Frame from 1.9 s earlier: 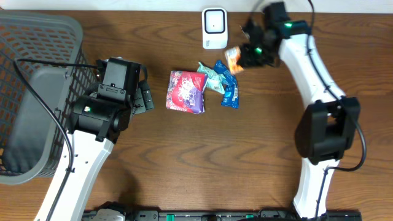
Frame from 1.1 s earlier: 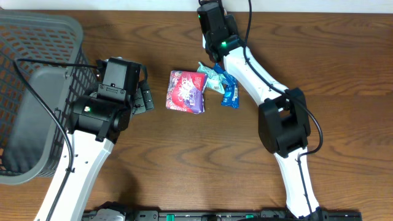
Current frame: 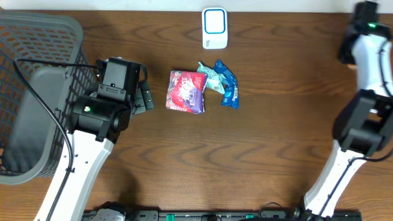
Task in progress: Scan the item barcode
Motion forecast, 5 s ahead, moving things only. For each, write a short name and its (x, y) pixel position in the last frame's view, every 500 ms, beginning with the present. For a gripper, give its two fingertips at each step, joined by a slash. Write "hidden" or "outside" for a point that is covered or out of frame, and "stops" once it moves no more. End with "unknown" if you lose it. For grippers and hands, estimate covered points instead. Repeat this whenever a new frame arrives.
small orange packet: (354, 61) hidden hidden (392, 105) (392, 105) (392, 105) (392, 105) (392, 105) (392, 105) (392, 105) hidden
blue Oreo packet: (228, 85) (228, 85) (228, 85) (228, 85) (223, 85) (222, 87) (222, 87) (223, 87) (228, 86) (241, 88) (265, 92)
robot's right gripper: (361, 59)/(361, 59) (364, 61)/(391, 77) (312, 58)/(335, 72) (248, 72)/(265, 75) (229, 84)/(237, 84) (228, 73)/(240, 74) (212, 92)/(224, 90) (214, 101)/(227, 98) (230, 101)/(231, 100) (241, 93)/(241, 93) (268, 104)/(269, 106)

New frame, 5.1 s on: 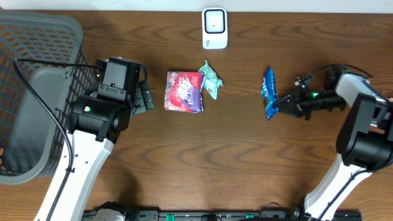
blue Oreo packet: (270, 93) (272, 94) (274, 96) (275, 97) (276, 98) (276, 97) (276, 96) (278, 100) (282, 106) (280, 102) (272, 93)
robot's right gripper: (274, 105)/(276, 109) (288, 95)/(290, 96) (271, 104)/(271, 104) (280, 96)/(282, 97) (276, 80)/(279, 81) (274, 77)/(279, 78) (280, 93)/(283, 93) (278, 114)/(282, 114) (278, 91)/(292, 93) (273, 104)/(285, 104) (267, 92)/(268, 92)

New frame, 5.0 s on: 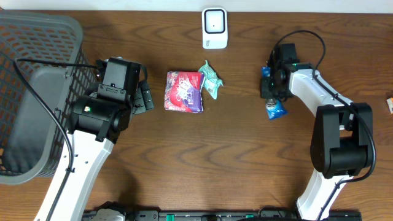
blue Oreo packet: (272, 93) (253, 67) (234, 41) (228, 24) (274, 44) (321, 64) (358, 80) (358, 80) (367, 81) (382, 86) (384, 91)
robot's right gripper: (267, 92)/(268, 92) (250, 37)/(250, 37) (221, 15)/(222, 15) (219, 8)/(220, 8) (288, 16)/(288, 16) (365, 58)/(374, 61) (363, 75)/(379, 83) (346, 69)/(346, 69) (357, 81)/(360, 82) (377, 93)/(379, 94) (308, 47)/(320, 54)

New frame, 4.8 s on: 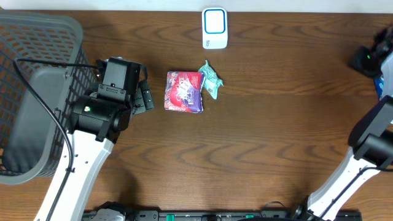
mint green packet: (211, 79) (212, 79) (213, 79) (223, 79) (246, 80) (264, 82) (267, 84) (260, 85) (260, 86) (261, 88) (262, 91)
robot's right gripper: (348, 59)/(360, 65) (247, 54)/(264, 57) (205, 74)/(226, 71) (211, 82)/(217, 81) (231, 85)/(234, 84) (273, 76)/(276, 75) (236, 88)/(253, 82) (216, 89)/(234, 80) (242, 77)/(261, 72) (247, 89)/(266, 84) (257, 88)/(261, 88)

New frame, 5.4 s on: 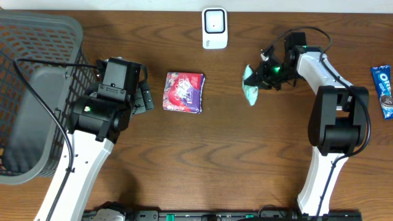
mint green packet: (250, 85) (242, 89) (251, 90) (254, 90) (253, 92) (252, 96) (252, 97) (259, 101) stops
robot's right gripper: (246, 83)/(247, 83) (237, 82)/(238, 85) (266, 85)/(275, 92) (261, 80)/(261, 80) (252, 89)/(252, 89) (252, 94)/(255, 94) (245, 86)/(245, 86) (248, 96)/(250, 97) (260, 100)/(264, 100) (256, 109)/(260, 109) (253, 81)/(273, 82)

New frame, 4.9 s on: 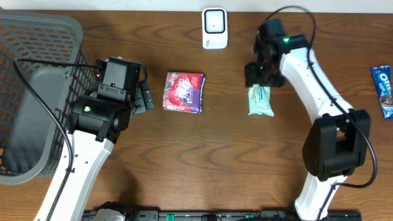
mint green packet: (260, 100) (260, 100) (259, 100) (250, 87) (231, 46) (220, 17) (221, 16) (222, 16) (232, 20) (278, 44) (324, 68)
robot's right gripper: (247, 84)/(265, 84) (261, 87)/(282, 93) (254, 94)/(267, 98) (251, 88)/(251, 88) (230, 34)/(230, 34) outside (217, 13)/(218, 13) (223, 14)/(224, 14) (231, 16)/(231, 16) (327, 39)/(328, 39) (372, 64)/(388, 76)

